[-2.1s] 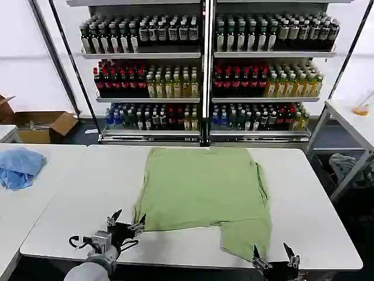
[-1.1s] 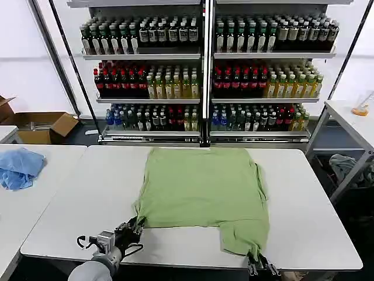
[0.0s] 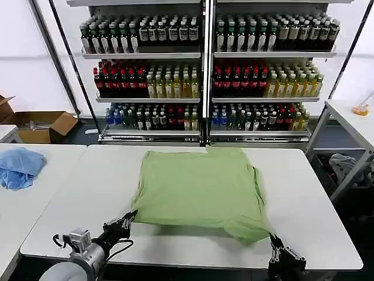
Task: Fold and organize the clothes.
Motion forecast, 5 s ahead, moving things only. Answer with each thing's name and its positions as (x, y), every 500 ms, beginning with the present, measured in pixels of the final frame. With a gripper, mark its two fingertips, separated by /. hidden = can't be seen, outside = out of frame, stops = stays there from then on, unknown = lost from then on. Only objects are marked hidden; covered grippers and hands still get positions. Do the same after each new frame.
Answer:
light green shirt: (202, 193) (200, 183) (199, 181) (199, 180) (199, 180) (199, 180) (199, 180) (199, 181) (202, 188) (203, 202) (202, 212)
robot's left gripper: (137, 209)/(138, 209) (135, 196)/(136, 196) (143, 188)/(143, 188) (139, 181)/(156, 185) (138, 184)/(155, 188) (135, 192)/(153, 195) (144, 195)/(144, 195) (146, 196)/(147, 196) (145, 203)/(146, 203) (145, 222)/(145, 222) (129, 222)/(149, 230)
robot's right gripper: (269, 227)/(269, 227) (265, 197)/(265, 197) (254, 181)/(254, 181) (247, 176)/(247, 176) (235, 184)/(254, 179) (247, 196)/(268, 193) (257, 203)/(257, 203) (254, 205)/(254, 205) (258, 211)/(258, 211) (262, 228)/(262, 228) (253, 238)/(277, 235)

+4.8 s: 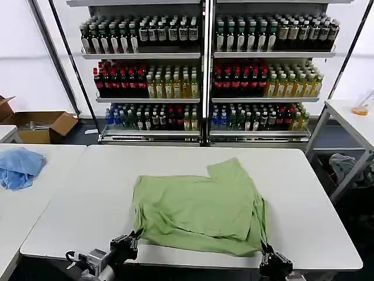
light green shirt: (203, 211) (202, 214) (201, 214) (201, 214) (201, 214) (201, 213) (201, 212) (201, 212) (201, 212) (201, 215) (200, 221)
robot's left gripper: (133, 225)/(153, 232) (118, 211)/(139, 219) (120, 188)/(140, 192) (132, 173)/(150, 176) (135, 168)/(151, 172) (144, 174)/(144, 174) (145, 177)/(145, 177) (144, 170)/(144, 170) (142, 167)/(143, 168) (145, 179)/(145, 179) (144, 193)/(144, 193)
robot's right gripper: (250, 241)/(273, 238) (261, 227)/(286, 225) (250, 200)/(271, 198) (233, 171)/(251, 169) (228, 158)/(245, 158) (235, 164)/(235, 164) (235, 166)/(235, 166) (236, 158)/(236, 158) (242, 153)/(242, 153) (250, 168)/(250, 168) (254, 191)/(254, 191)

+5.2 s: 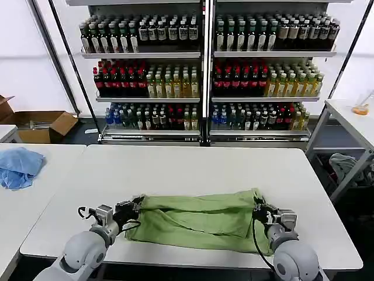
light green shirt: (200, 222) (200, 222) (200, 222) (199, 222) (181, 218) (153, 212) (148, 210) (157, 211) stops
robot's left gripper: (136, 194)/(154, 199) (132, 192)/(150, 197) (140, 205)/(141, 205) (142, 212)/(143, 212) (125, 203)/(126, 203) (79, 177)/(79, 177) (114, 169)/(114, 169) (152, 181)/(158, 180) (168, 186)/(185, 185) (149, 185)/(166, 184) (120, 193)/(139, 191)
robot's right gripper: (244, 195)/(264, 195) (244, 201)/(265, 200) (247, 205)/(268, 204) (248, 205)/(269, 203) (249, 203)/(270, 202) (248, 203)/(269, 202) (247, 203)/(268, 202) (245, 202)/(266, 200) (244, 201)/(265, 199) (240, 200)/(261, 198) (241, 200)/(262, 199)

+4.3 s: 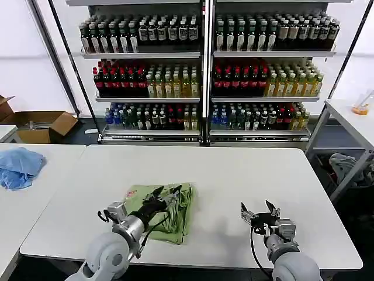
light green shirt: (158, 212) (158, 212) (158, 212) (158, 212) (160, 212) (141, 203) (91, 181) (106, 191) (134, 193) (151, 194) (156, 195)
robot's left gripper: (166, 186)/(183, 185) (125, 188)/(143, 187) (119, 198)/(137, 195) (135, 199)/(145, 195) (140, 198)/(141, 198) (133, 192)/(133, 192) (81, 158)/(82, 158) (115, 174)/(116, 174) (162, 190)/(163, 191) (180, 184)/(198, 191) (158, 174)/(176, 176)
robot's right gripper: (242, 201)/(262, 199) (240, 200)/(261, 198) (242, 200)/(263, 198) (246, 201)/(267, 199) (246, 201)/(268, 199) (247, 199)/(268, 198) (245, 197)/(267, 196) (246, 200)/(268, 198) (249, 198)/(271, 197) (246, 195)/(267, 194) (225, 190)/(245, 189)

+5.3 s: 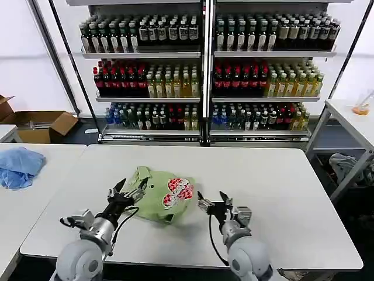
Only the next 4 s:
light green shirt: (158, 195) (159, 195) (166, 193) (177, 190) (188, 187) (192, 186) stops
robot's left gripper: (132, 176)/(150, 175) (111, 187)/(130, 184) (106, 189)/(125, 186) (110, 190)/(129, 187) (115, 189)/(133, 187) (120, 184)/(139, 183) (127, 182)/(147, 183) (126, 186)/(146, 188) (119, 186)/(141, 188)
robot's right gripper: (202, 189)/(221, 189) (179, 196)/(187, 197) (179, 196)/(179, 196) (195, 189)/(195, 189) (209, 180)/(226, 176) (226, 177)/(244, 171) (243, 182)/(265, 178) (246, 189)/(270, 185) (250, 189)/(274, 186)

